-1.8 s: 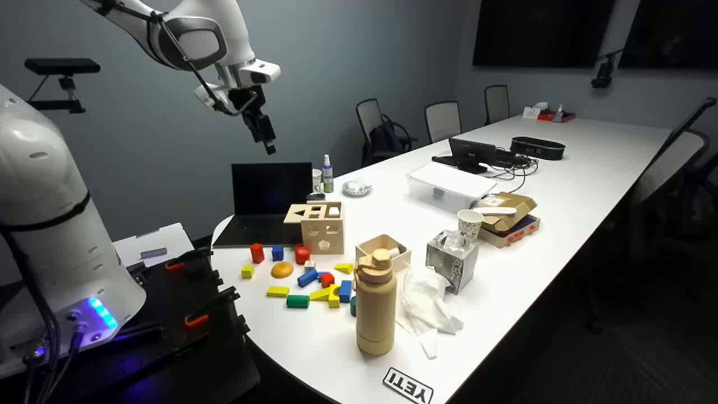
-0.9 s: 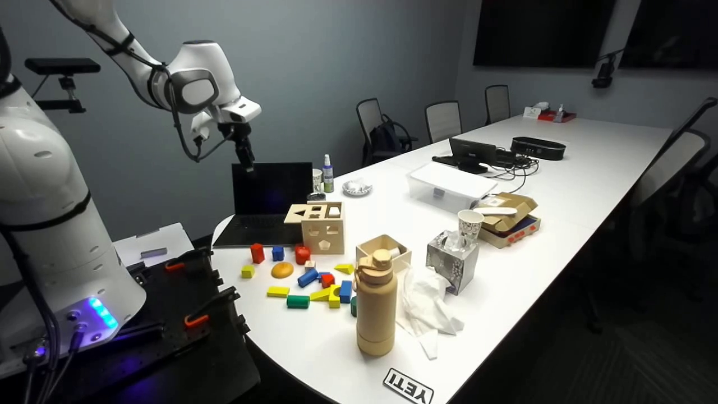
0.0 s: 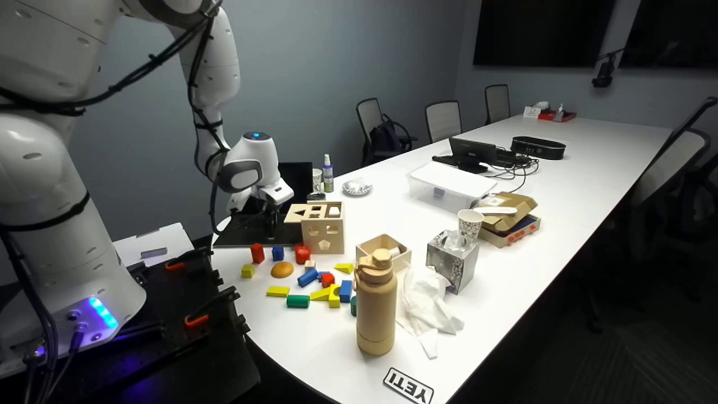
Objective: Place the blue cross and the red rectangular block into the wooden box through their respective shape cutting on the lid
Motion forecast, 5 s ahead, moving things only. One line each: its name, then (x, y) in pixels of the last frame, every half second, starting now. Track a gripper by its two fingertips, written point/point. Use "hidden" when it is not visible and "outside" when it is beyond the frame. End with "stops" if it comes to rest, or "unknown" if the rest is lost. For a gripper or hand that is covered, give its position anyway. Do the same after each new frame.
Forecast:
blue cross block: (277, 252) (277, 252) (277, 252) (277, 250) (274, 241) (270, 221) (292, 198) (303, 190) (307, 192) (310, 197) (314, 203)
gripper: (274, 241)/(277, 224) (277, 252)/(280, 235) (275, 260)/(278, 246) (278, 257)/(279, 250) (273, 247)/(274, 240) (265, 229)/(266, 223) (293, 204)/(293, 199) (306, 196)/(306, 190) (303, 203)/(303, 197) (308, 208)/(307, 202) (313, 212)/(313, 206)

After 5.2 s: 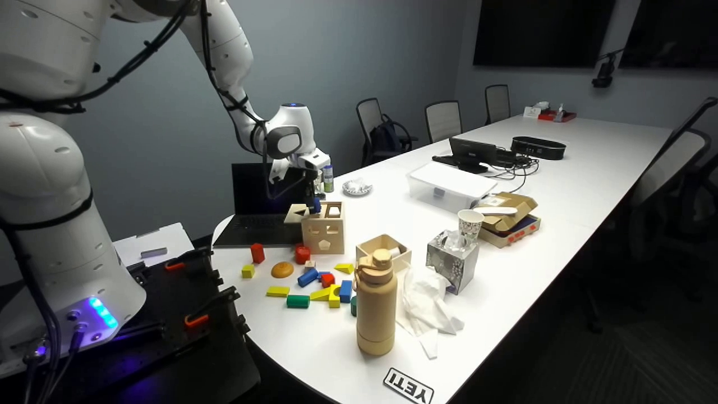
blue cross block: (315, 205) (315, 207) (314, 209) (314, 209) (314, 210) (314, 210) (313, 211) hidden (316, 237) stops
gripper: (314, 213)/(314, 207) (314, 215)/(314, 209) (312, 217)/(312, 211) (313, 216)/(313, 210) (313, 218)/(313, 212) (313, 218)/(313, 212) (311, 219)/(311, 214) (312, 220)/(312, 212) (314, 217)/(314, 205) (304, 205)/(305, 194) (268, 224)/(275, 211)

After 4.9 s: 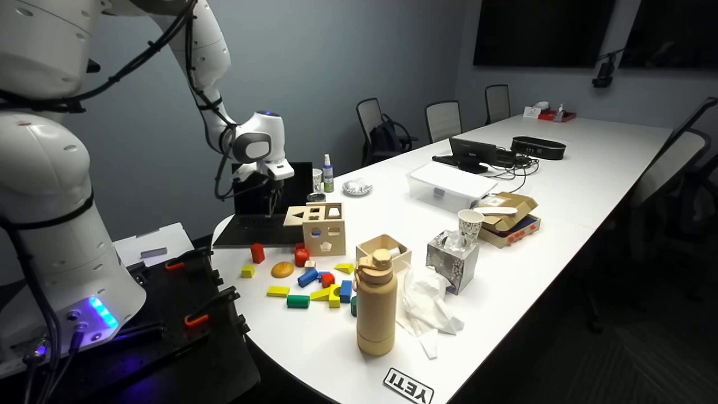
red rectangular block: (257, 252) (257, 252) (257, 252) (257, 252) (257, 252) (254, 244) (252, 235) (263, 216) (294, 193) (306, 194) (309, 199)
gripper: (273, 221)/(279, 207) (244, 242)/(257, 227) (251, 252)/(264, 236) (258, 252)/(271, 236) (255, 254)/(268, 239) (257, 256)/(264, 248) (253, 246)/(258, 241) (259, 217)/(262, 213) (297, 194)/(298, 190) (307, 193)/(307, 189) (309, 199)/(309, 195)

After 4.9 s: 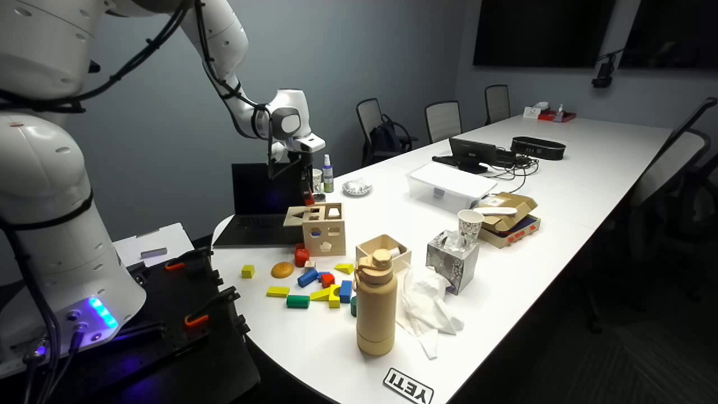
red rectangular block: (309, 199) (310, 201) (311, 203) (312, 205) (313, 206) (313, 208) (313, 209) (319, 218) (328, 228) stops
gripper: (309, 198)/(308, 194) (310, 201)/(310, 197) (311, 202)/(311, 198) (313, 205)/(313, 200) (315, 206)/(314, 201) (315, 206)/(315, 201) (314, 206)/(314, 202) (312, 210)/(312, 204) (311, 207)/(311, 195) (281, 213)/(283, 200) (275, 225)/(279, 212)

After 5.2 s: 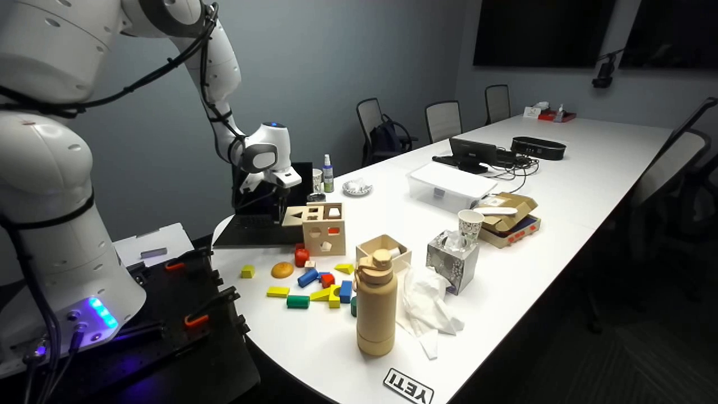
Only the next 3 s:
wooden lid with shape cutouts: (304, 215) (307, 215) (312, 214) (319, 214) stops
gripper: (280, 227)/(284, 214) (285, 227)/(288, 214) (291, 226)/(293, 213) (300, 225)/(301, 212) (303, 225)/(304, 212) (301, 222)/(302, 209) (293, 203)/(293, 191)

